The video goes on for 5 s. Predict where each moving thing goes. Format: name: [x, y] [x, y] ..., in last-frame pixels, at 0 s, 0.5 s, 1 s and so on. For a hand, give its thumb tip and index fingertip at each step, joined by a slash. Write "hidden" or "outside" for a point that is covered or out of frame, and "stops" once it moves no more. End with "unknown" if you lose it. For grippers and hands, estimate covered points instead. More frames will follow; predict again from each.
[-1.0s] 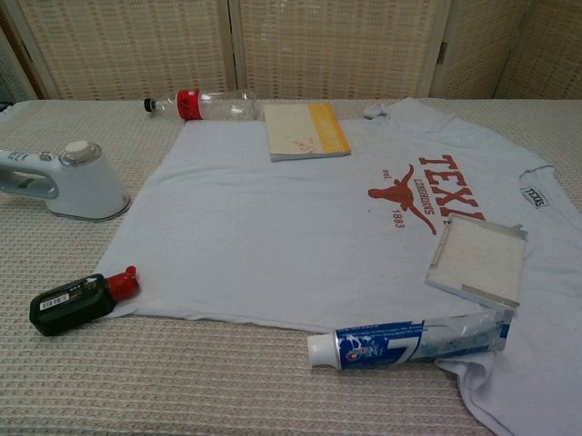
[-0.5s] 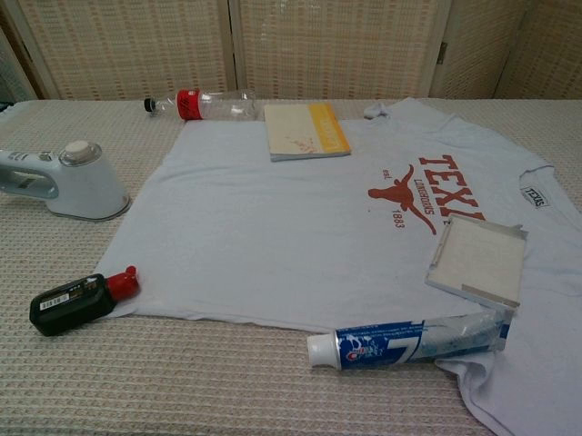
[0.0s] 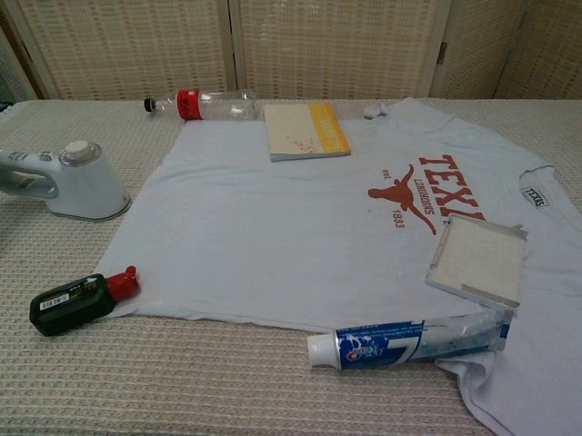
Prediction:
white handheld steam iron: [72, 181] [72, 181] [72, 181] [72, 181] [80, 174] [81, 144] [126, 140] [184, 160] [200, 178] [167, 178] [125, 162]
left robot hand: outside [9, 179]/[34, 127] [21, 181]/[42, 141] [45, 186]/[57, 152] [60, 180]/[70, 148] [58, 155]/[65, 115] [101, 148]/[110, 107] [162, 161]/[175, 127] [179, 177]/[192, 146] [146, 178]/[157, 148] [106, 167]/[113, 136]
right robot hand: outside outside outside outside outside outside [545, 258]/[478, 223] [464, 247]/[400, 228] [424, 257]/[368, 243] [423, 263]/[366, 247] [425, 264]/[368, 249]

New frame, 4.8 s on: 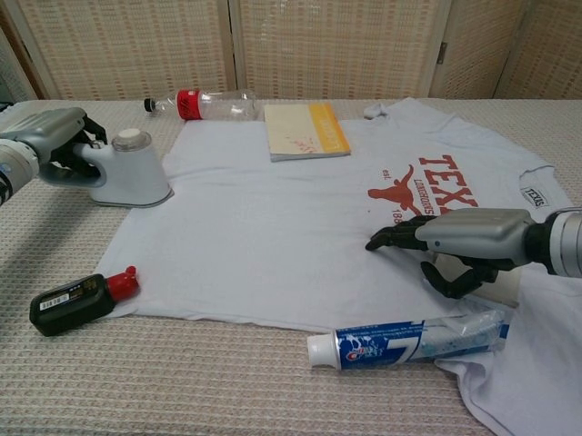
white handheld steam iron: [116, 169] [138, 151] [167, 168] [171, 180] [119, 171] [194, 185] [184, 196] [139, 214] [90, 172] [58, 178] [44, 180]
left robot hand: [97, 173]/[105, 144] [119, 158]/[126, 124] [148, 173]/[156, 142] [154, 183]/[162, 153] [99, 174]/[108, 143] [173, 184]/[185, 154] [165, 196]/[177, 166] [115, 214]/[130, 181] [68, 174]/[77, 143] [34, 184]/[44, 127] [13, 190]/[16, 122]
right robot hand: [423, 263]/[366, 248] [427, 265]/[369, 250] [429, 266]/[370, 250] [429, 267]/[370, 250] [427, 268]/[369, 249] [429, 267]/[370, 249] [429, 267]/[371, 249] [428, 269]/[370, 249] [441, 262]/[381, 244] [440, 256]/[379, 239] [451, 242]/[389, 224]

